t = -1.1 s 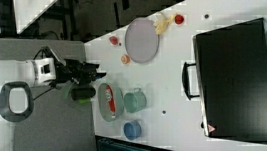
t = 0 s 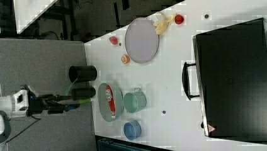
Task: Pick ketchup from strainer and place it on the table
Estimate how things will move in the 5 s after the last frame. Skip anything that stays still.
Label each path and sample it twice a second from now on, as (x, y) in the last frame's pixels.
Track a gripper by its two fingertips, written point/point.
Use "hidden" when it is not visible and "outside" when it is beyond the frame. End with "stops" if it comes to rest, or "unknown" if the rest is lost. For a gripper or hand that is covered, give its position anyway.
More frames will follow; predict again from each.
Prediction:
red ketchup bottle: (110, 100) (110, 100) (110, 100) (110, 100) (110, 100) (110, 100) (106, 99) (93, 97) (84, 92) (96, 80) (118, 81)
black robot gripper: (73, 97)/(80, 106) (77, 102)/(83, 106) (82, 105)/(87, 106) (92, 104)/(97, 105) (103, 103)/(106, 104) (111, 102)/(114, 103) (107, 99)/(109, 100) (92, 98)/(96, 98) (82, 95)/(87, 95) (96, 83)/(100, 83) (117, 84)/(121, 85)

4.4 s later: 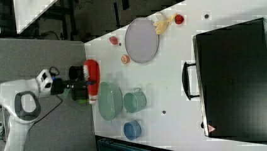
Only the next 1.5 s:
red ketchup bottle: (92, 80) (113, 81) (135, 82) (156, 83)
black robot gripper: (91, 83)/(96, 83) (113, 84)/(117, 84) (134, 85)/(138, 86) (156, 87)/(159, 88)

